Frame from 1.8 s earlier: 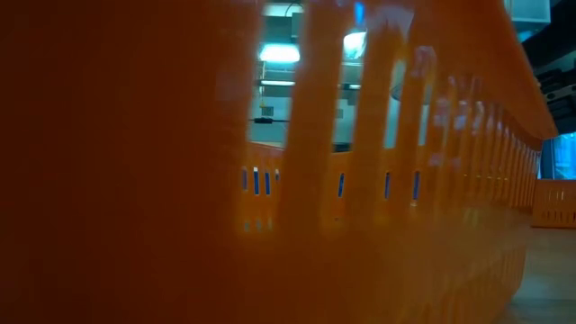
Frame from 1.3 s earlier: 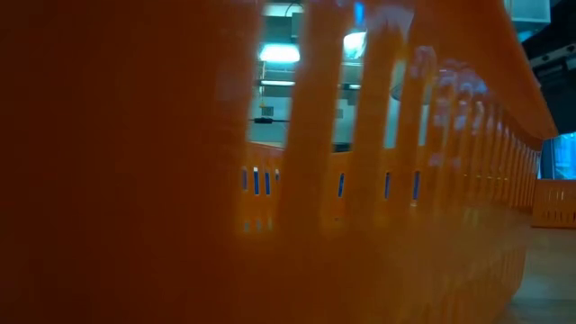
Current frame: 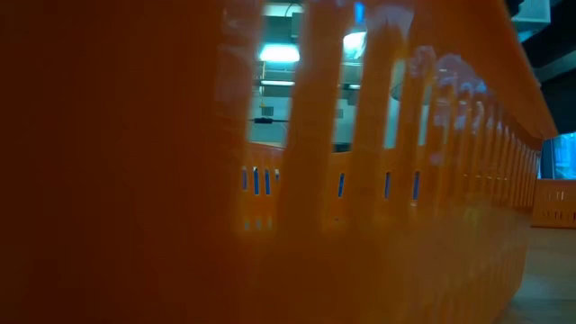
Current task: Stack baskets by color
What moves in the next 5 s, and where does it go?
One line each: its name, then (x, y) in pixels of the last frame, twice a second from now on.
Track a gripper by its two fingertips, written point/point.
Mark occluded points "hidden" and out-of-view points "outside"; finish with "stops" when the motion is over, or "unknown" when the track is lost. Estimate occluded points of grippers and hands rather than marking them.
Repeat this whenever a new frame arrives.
right gripper: outside outside (364, 157)/(387, 162) (358, 170)/(381, 174) (358, 178)/(373, 179) (352, 177)/(361, 177) (332, 168)/(340, 168) (320, 150)/(327, 150) (310, 129)/(317, 130) (299, 108)/(306, 109) (287, 99)/(294, 101)

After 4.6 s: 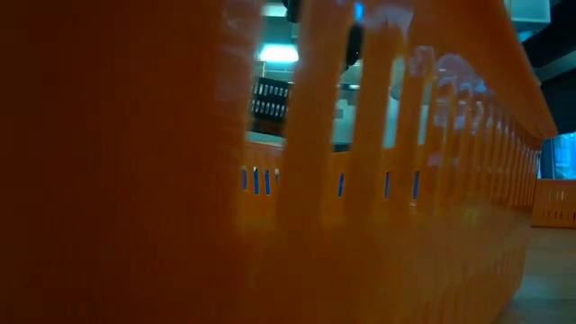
black slotted basket: (268, 106) (261, 98) (253, 90) hidden hidden hidden hidden hidden hidden hidden hidden
right gripper: (297, 103)/(304, 105) (285, 97)/(292, 100) (272, 91)/(280, 95) (248, 107)/(256, 110) (220, 127)/(229, 130) (198, 150)/(207, 152) (200, 170)/(209, 173) (200, 176)/(215, 178) (194, 176)/(224, 178) (190, 172)/(223, 175) (185, 116)/(217, 120)

